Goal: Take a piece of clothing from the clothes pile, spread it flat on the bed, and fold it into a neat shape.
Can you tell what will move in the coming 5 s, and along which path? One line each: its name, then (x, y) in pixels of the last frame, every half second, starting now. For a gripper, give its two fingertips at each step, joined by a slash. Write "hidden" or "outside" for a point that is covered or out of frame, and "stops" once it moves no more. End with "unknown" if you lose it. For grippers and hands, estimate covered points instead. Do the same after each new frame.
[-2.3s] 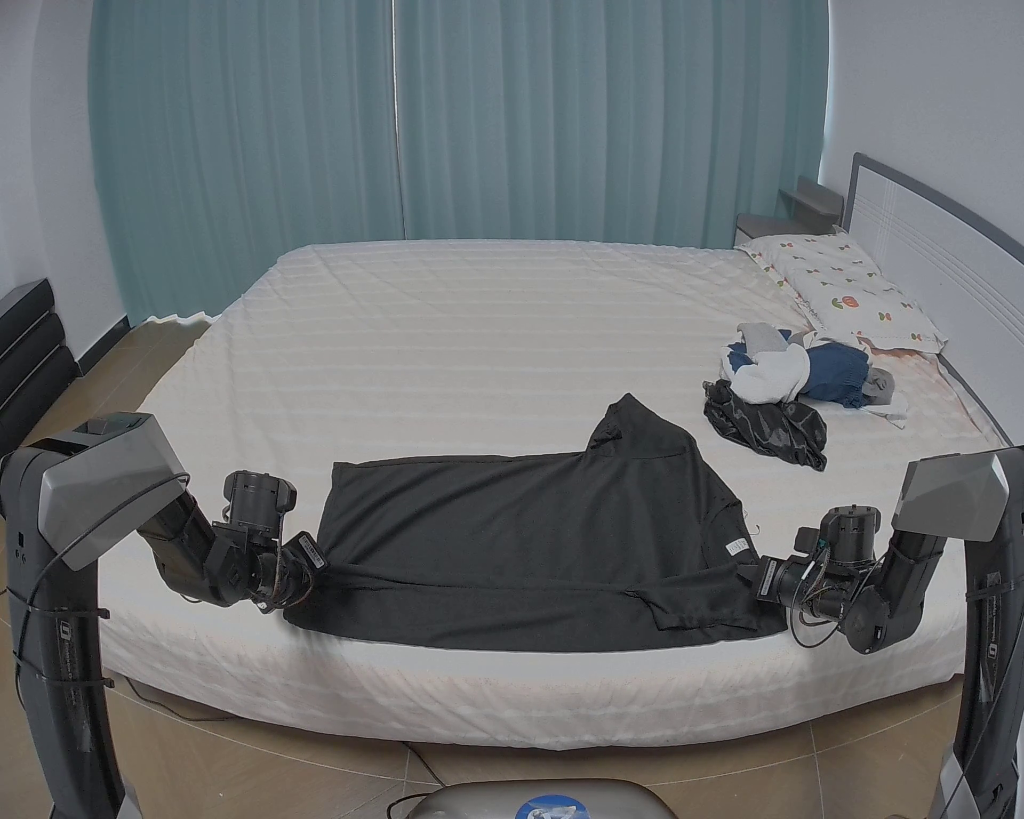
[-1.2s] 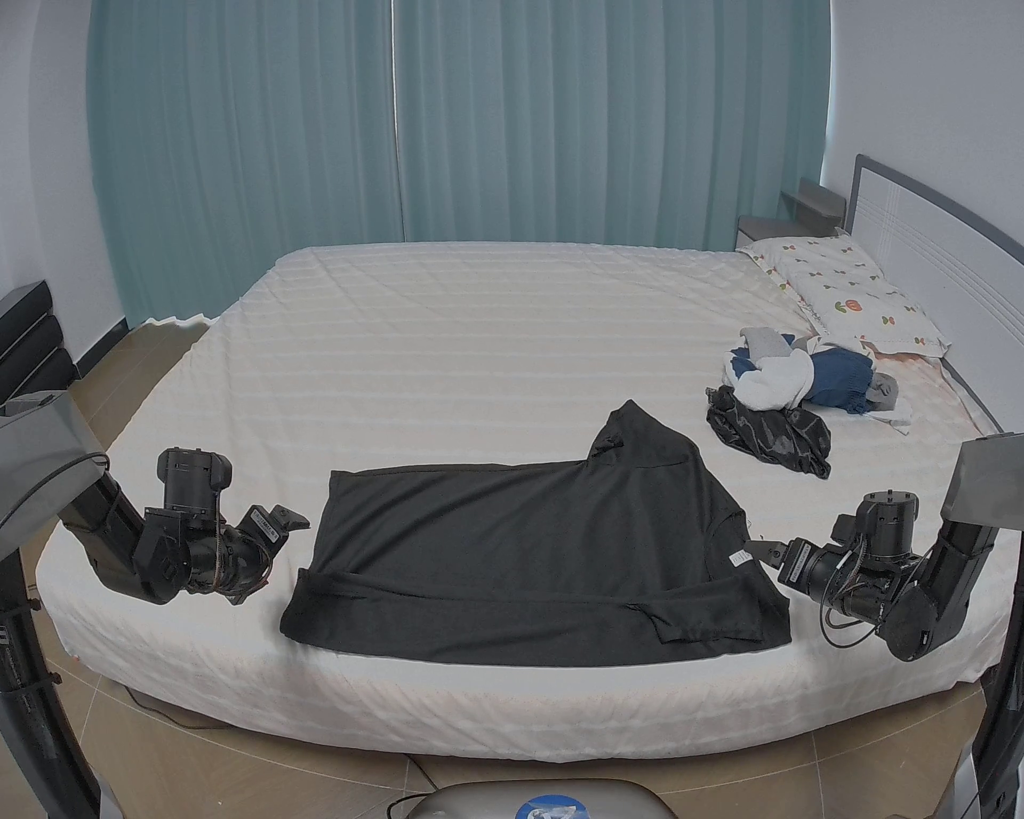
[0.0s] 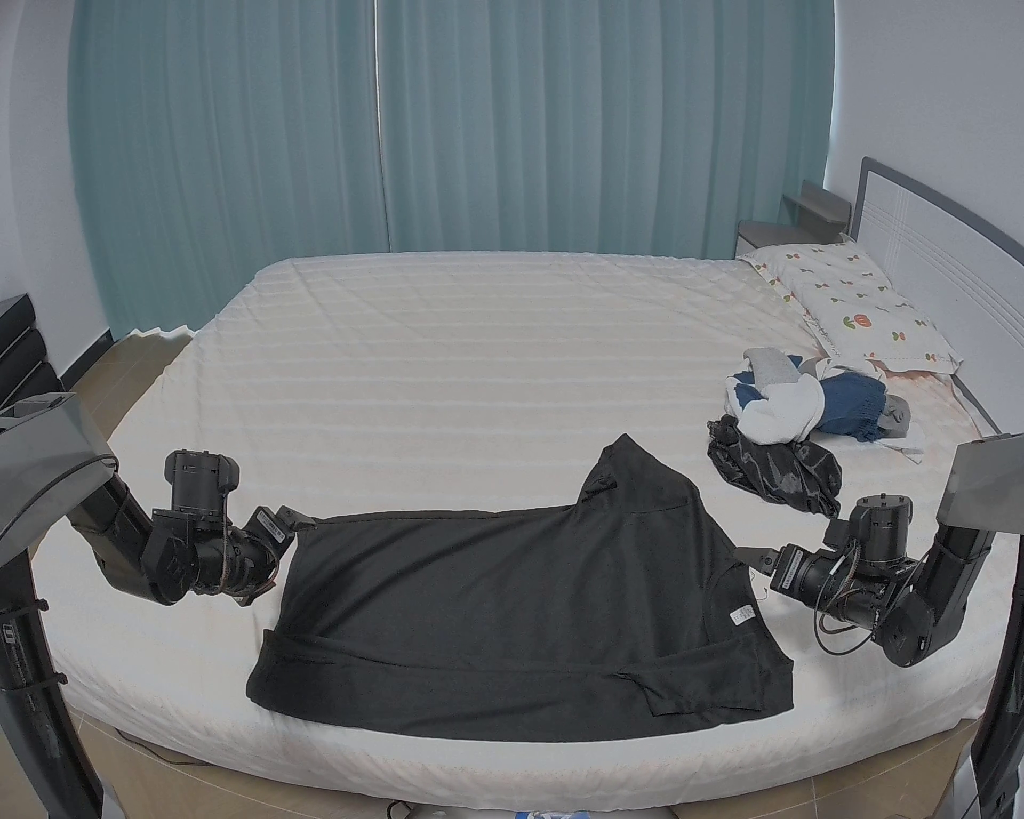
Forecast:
robot's left gripper: (273, 580)/(311, 525) (272, 571)/(309, 514) (268, 545)/(310, 502) (290, 520)/(331, 487) (295, 531)/(337, 501) (288, 531)/(329, 500) (291, 534)/(333, 506) (316, 525)/(319, 523) (313, 529)/(316, 527) (310, 521)/(313, 519) (307, 519)/(310, 516)
robot's right gripper: (742, 546)/(788, 568) (741, 549)/(787, 571) (742, 554)/(788, 576) (741, 557)/(787, 578) (728, 556)/(776, 576) (728, 553)/(775, 574) (725, 550)/(772, 571) (719, 535)/(766, 557) (695, 499)/(741, 521) (674, 482)/(721, 501) (681, 491)/(700, 499)

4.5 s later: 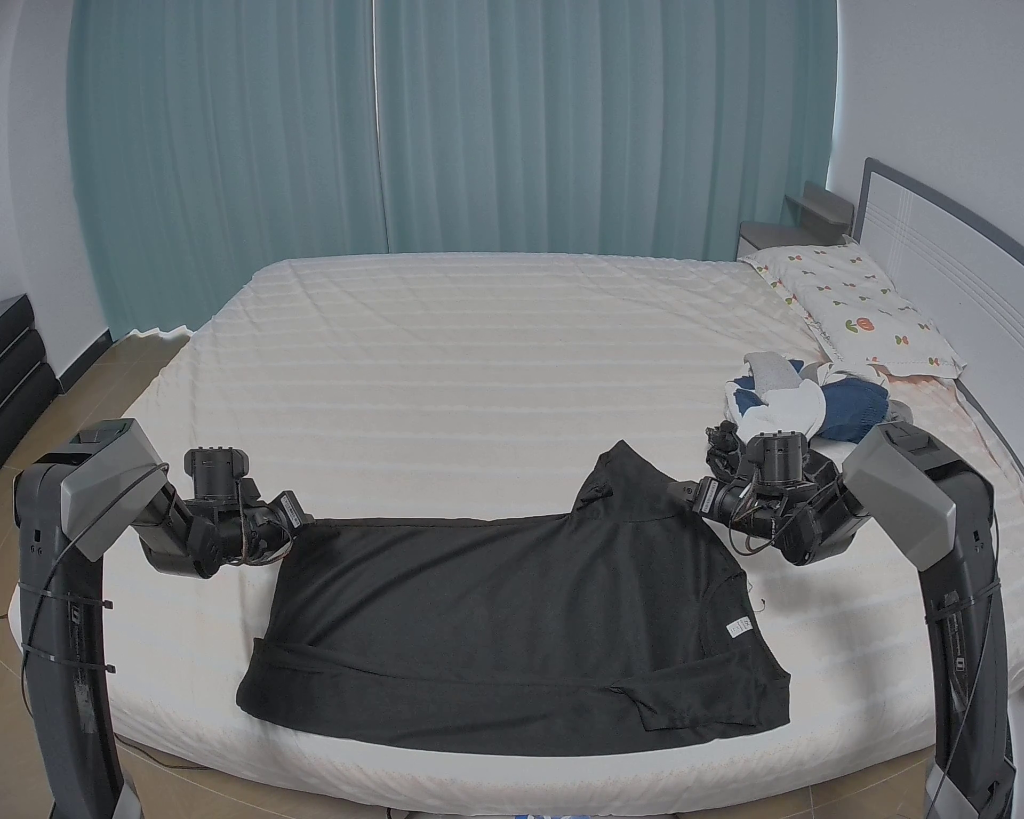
black T-shirt: (520, 629) (520, 628) (520, 625) (515, 619) (514, 621) (514, 635) (515, 648) (517, 660) stops
robot's left gripper: (310, 521)/(313, 519) (307, 519)/(310, 516) (302, 514)/(305, 512) (284, 497)/(286, 495) (280, 494)/(283, 492) (272, 518)/(276, 517) (270, 551)/(274, 550) (265, 580)/(269, 580) (262, 604)/(265, 605) (250, 620)/(285, 623) (214, 610)/(266, 601)
robot's right gripper: (674, 482)/(721, 501) (681, 491)/(700, 499) (696, 491)/(698, 492) (713, 479)/(715, 480) (725, 496)/(728, 497) (730, 532)/(732, 534) (735, 571)/(737, 572) (741, 603)/(744, 603) (748, 632)/(751, 632) (724, 641)/(756, 640) (744, 605)/(790, 616)

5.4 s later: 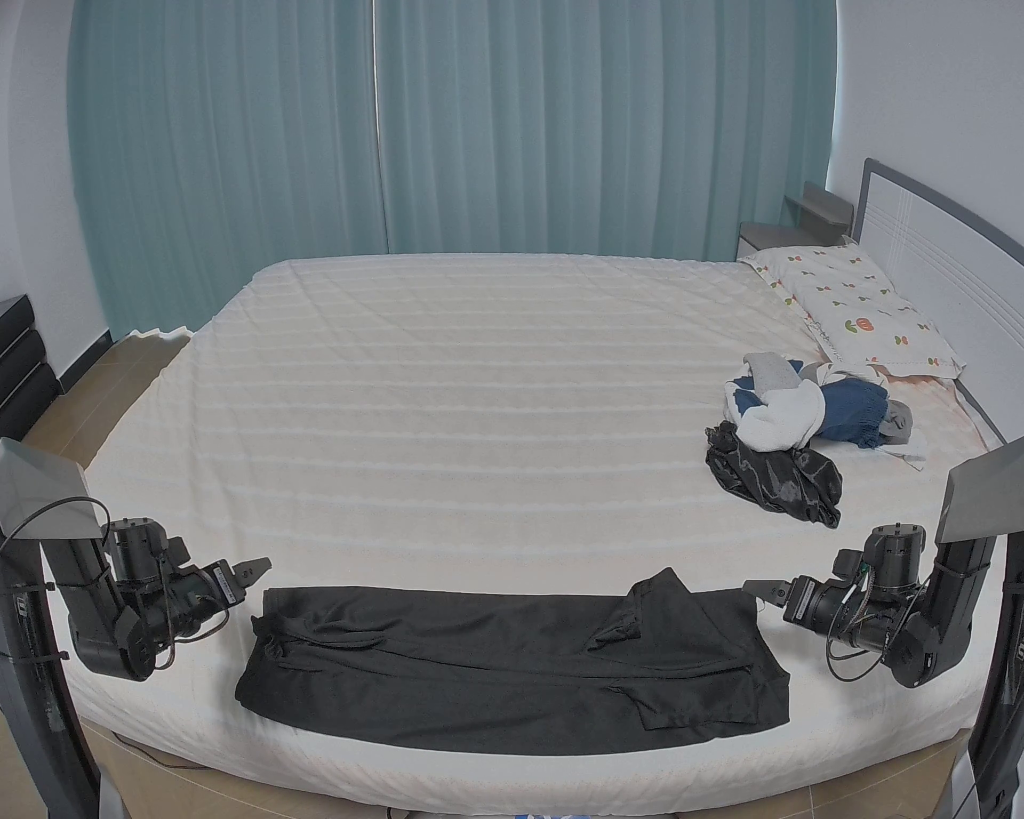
robot's left gripper: (222, 582)/(269, 562) (265, 572)/(311, 547) (274, 591)/(322, 567) (284, 590)/(307, 579) (288, 580)/(291, 578) (281, 574)/(284, 572) (277, 571)/(280, 569) (258, 586)/(300, 550) (247, 570)/(280, 525) stops
robot's right gripper: (748, 579)/(791, 599) (736, 571)/(777, 594) (732, 573)/(773, 596) (730, 572)/(772, 595) (712, 569)/(752, 592) (741, 562)/(743, 563) (746, 562)/(751, 565) (714, 524)/(756, 551) (616, 590)/(666, 611) (589, 599)/(643, 619) (555, 572)/(612, 593)

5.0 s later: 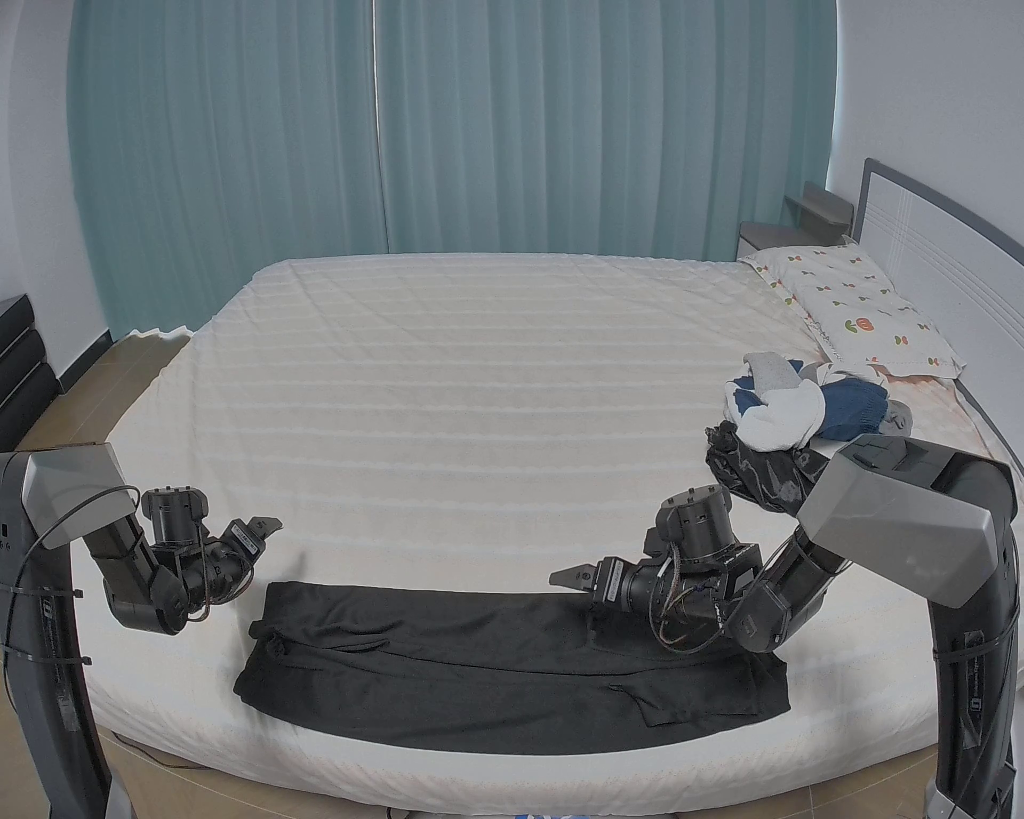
robot's left gripper: (246, 569)/(279, 524) (246, 569)/(280, 524) (246, 570)/(280, 524) (246, 569)/(280, 524) (246, 569)/(280, 524) (246, 570)/(280, 524) (259, 576)/(294, 532) (267, 598)/(311, 562) (281, 577)/(283, 575) (272, 570)/(275, 568) (266, 568)/(269, 566)
robot's right gripper: (555, 572)/(612, 593) (577, 544)/(631, 568) (651, 569)/(706, 583) (663, 583)/(714, 594) (707, 609)/(710, 610) (721, 625)/(724, 625) (703, 605)/(757, 615) (723, 573)/(771, 594) (710, 564)/(757, 589) (729, 557)/(731, 558) (732, 539)/(735, 541)

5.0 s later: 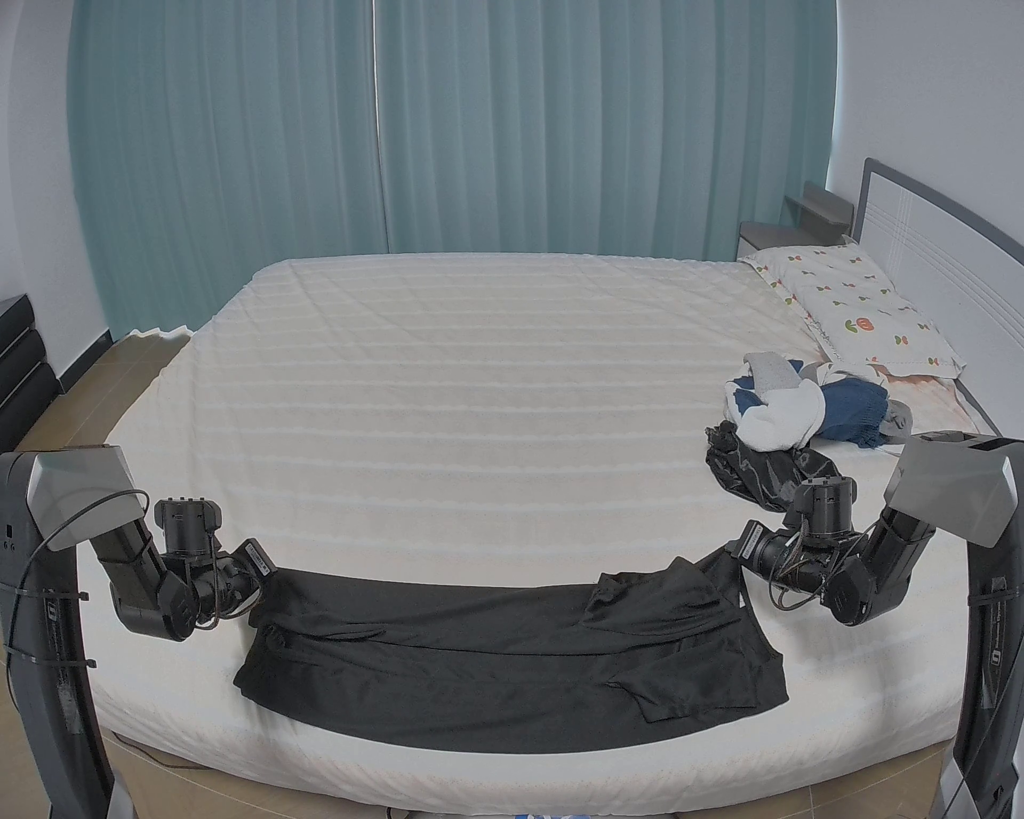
robot's left gripper: (266, 568)/(269, 566) (245, 583)/(286, 544) (248, 617)/(297, 581) (247, 631)/(302, 602) (261, 612)/(270, 607) (261, 589)/(264, 587) (261, 585)/(264, 583) (256, 560)/(259, 558) (245, 517)/(248, 514) (247, 575)/(250, 574) (245, 499)/(248, 496)
robot's right gripper: (732, 539)/(735, 541) (712, 527)/(756, 558) (718, 553)/(764, 586) (706, 564)/(753, 598) (687, 584)/(736, 621) (675, 599)/(726, 636) (691, 608)/(707, 619) (703, 585)/(706, 587) (717, 536)/(719, 538) (719, 591)/(722, 593) (720, 507)/(722, 509)

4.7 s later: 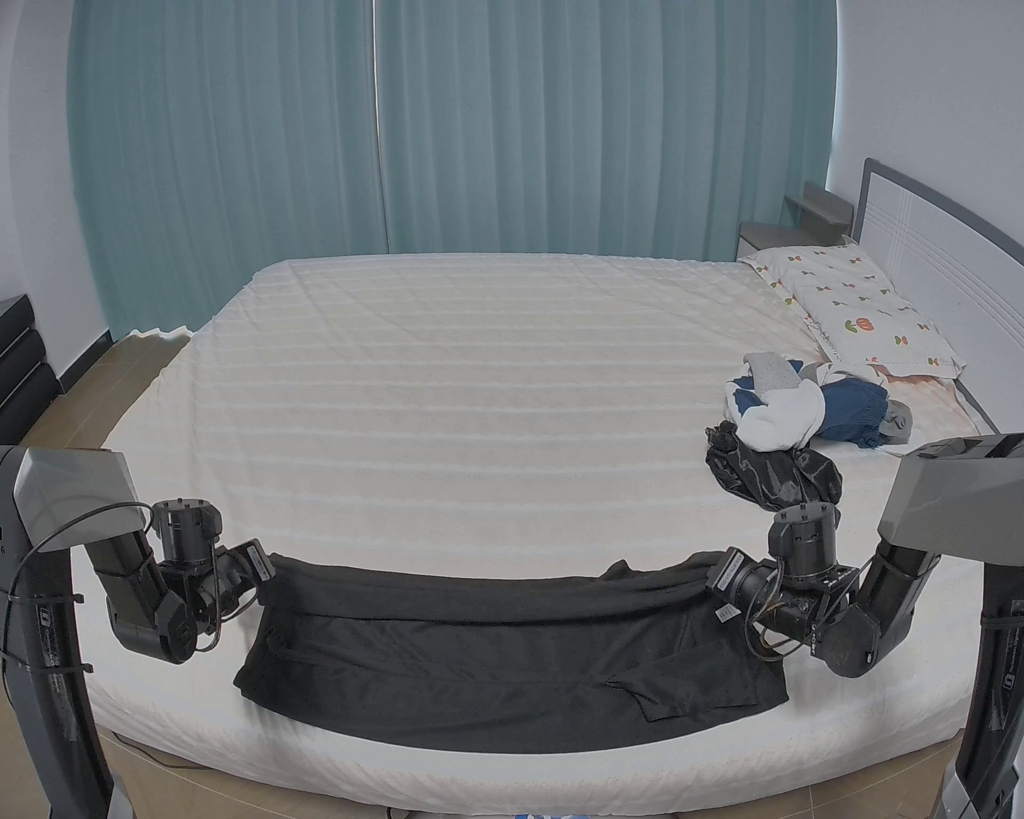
black T-shirt: (510, 656) (515, 648) (515, 649) (515, 649) (515, 649) (515, 649) (515, 647) (511, 637) (508, 627) (508, 637) (510, 651)
robot's left gripper: (251, 555)/(254, 554) (240, 495)/(242, 493) (264, 533)/(266, 531) (278, 494)/(325, 469) (307, 512)/(359, 497) (318, 527)/(371, 515) (331, 518)/(334, 517) (302, 490)/(305, 489) (263, 469)/(266, 468) (259, 541)/(262, 541) (264, 619)/(268, 619)
robot's right gripper: (714, 567)/(717, 569) (722, 521)/(724, 523) (724, 552)/(727, 554) (720, 559)/(723, 561) (718, 568)/(720, 570) (717, 568)/(719, 570) (717, 567)/(720, 569) (713, 543)/(716, 545) (708, 501)/(710, 503) (715, 557)/(718, 558) (716, 629)/(719, 629)

